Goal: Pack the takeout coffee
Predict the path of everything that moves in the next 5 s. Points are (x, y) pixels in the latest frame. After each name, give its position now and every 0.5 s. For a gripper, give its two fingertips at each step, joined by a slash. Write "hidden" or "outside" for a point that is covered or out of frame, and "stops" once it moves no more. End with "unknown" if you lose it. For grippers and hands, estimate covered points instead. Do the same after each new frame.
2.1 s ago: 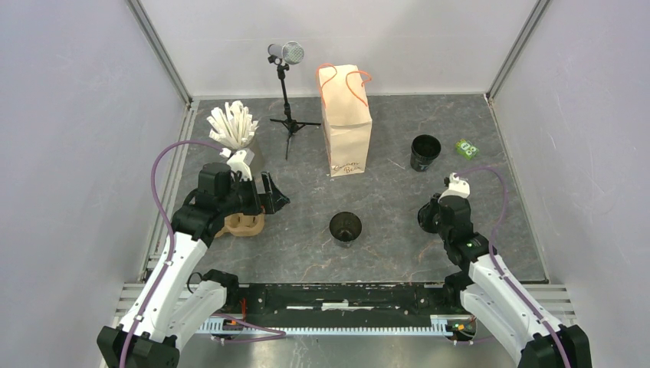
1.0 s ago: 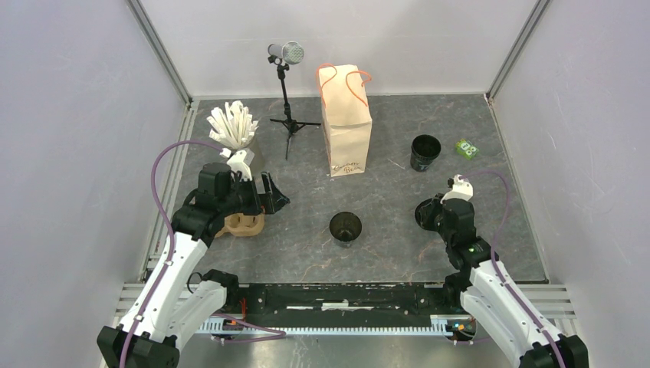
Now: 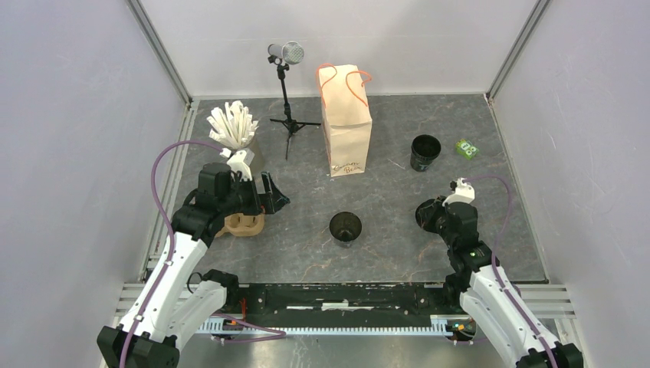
black coffee cup lid: (430, 215) (430, 215) (430, 215) (429, 215) (428, 214) (427, 214) (427, 211) (433, 204) (421, 193) (387, 199) (373, 213)
robot's left gripper: (265, 200)/(287, 200) (265, 200)/(287, 200) (265, 200)/(287, 200) (265, 200)/(288, 200) (265, 200)/(288, 200) (265, 201)/(288, 200) (265, 201)/(288, 200) (265, 201)/(288, 200) (270, 201)/(291, 201) (310, 187)/(319, 210) (356, 195)/(355, 231)
robot's right gripper: (421, 210)/(421, 210) (420, 210)/(421, 210) (421, 209)/(421, 209) (421, 210)/(421, 210) (421, 211)/(421, 211) (422, 209)/(422, 209) (418, 208)/(418, 208) (426, 202)/(426, 202) (416, 188)/(416, 188) (385, 198)/(385, 198) (372, 217)/(372, 217)

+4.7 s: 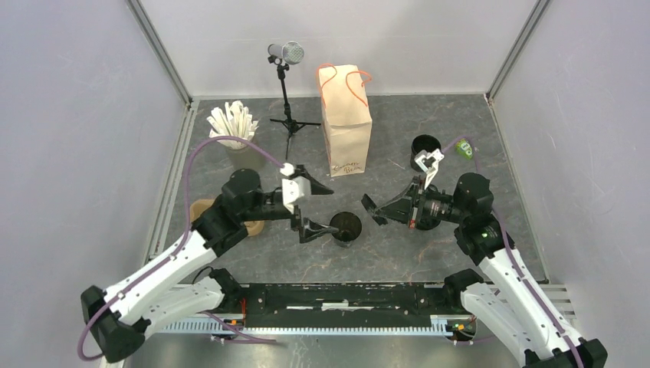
black coffee cup lid: (374, 209) (373, 216) (372, 222) (366, 224) (352, 196) (345, 191) (343, 200) (345, 203) (346, 204) (346, 205) (352, 215)
robot's left gripper: (334, 193)/(338, 227) (365, 202)/(360, 237) (368, 206)/(363, 230) (362, 217)/(362, 225) (347, 190)/(351, 195) (335, 192)/(340, 194) (334, 198)/(339, 199) (337, 203)/(341, 204) (337, 204)/(342, 205) stops
robot's right gripper: (375, 210)/(375, 210) (371, 220)/(371, 220) (370, 222)/(370, 222) (370, 218)/(370, 217) (378, 197)/(394, 172) (369, 199)/(387, 165) (344, 226)/(355, 190) stops

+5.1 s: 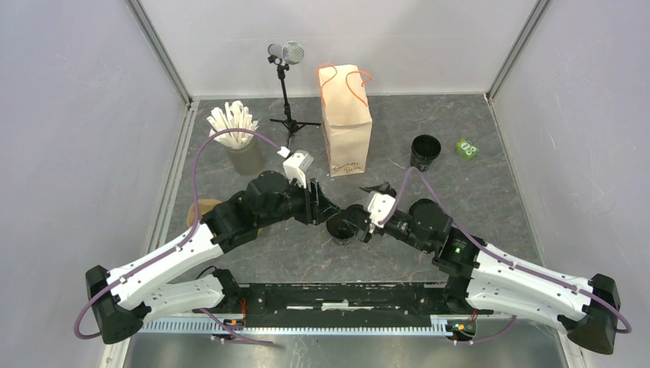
black coffee cup lid: (354, 219) (379, 229) (378, 232) (378, 232) (382, 234) (381, 229) (377, 210) (366, 207) (359, 207) (357, 210) (347, 205)
robot's left gripper: (328, 204)/(339, 208) (299, 195)/(321, 200) (286, 193)/(311, 205) (281, 197)/(306, 210) (280, 198)/(306, 212) (287, 199)/(312, 212) (324, 182)/(341, 191) (341, 183)/(357, 192) (345, 192)/(353, 196) (347, 201)/(347, 201) (330, 195)/(331, 196)
robot's right gripper: (344, 218)/(359, 188) (368, 214)/(387, 204) (386, 224)/(397, 219) (392, 230)/(400, 227) (392, 232)/(397, 231) (394, 226)/(395, 225) (391, 198)/(393, 197) (379, 196)/(380, 195) (371, 196)/(373, 195) (365, 198)/(379, 190) (367, 209)/(387, 184)

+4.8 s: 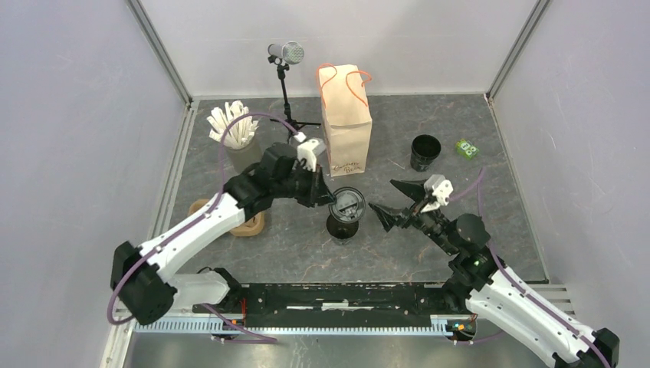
black coffee cup lid: (346, 205) (348, 205) (356, 242) (365, 266) (367, 271) (367, 271) (369, 270) (370, 266) (362, 241) (353, 226) (346, 221)
robot's left gripper: (334, 199)/(335, 200) (336, 198)/(337, 198) (340, 199)/(341, 199) (322, 192)/(334, 195) (292, 193)/(316, 201) (292, 201)/(315, 210) (293, 203)/(315, 212) (297, 206)/(318, 215) (318, 189)/(334, 201) (330, 196)/(344, 211) (332, 199)/(337, 205)
robot's right gripper: (368, 202)/(388, 181) (361, 231)/(374, 195) (361, 240)/(376, 203) (368, 206)/(389, 183) (379, 245)/(387, 240) (376, 260)/(383, 254) (375, 262)/(379, 259) (380, 255)/(380, 255) (377, 228)/(377, 228) (364, 214)/(364, 214) (360, 210)/(360, 210)

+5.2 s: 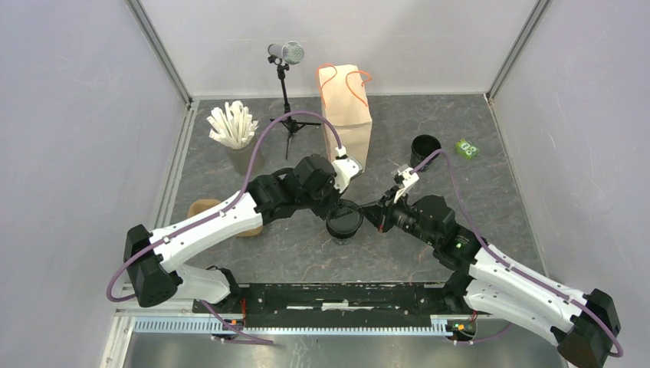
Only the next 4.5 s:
black coffee cup lid: (344, 220) (340, 215) (338, 200) (342, 201) (342, 202) (342, 204) (342, 204) (339, 204) stops
robot's right gripper: (358, 208)/(358, 208) (355, 205)/(372, 187) (362, 227)/(382, 193) (347, 230)/(366, 195) (334, 222)/(354, 188) (333, 221)/(354, 187) (333, 220)/(351, 190) (332, 222)/(352, 189) (332, 224)/(351, 192) (331, 224)/(345, 196)

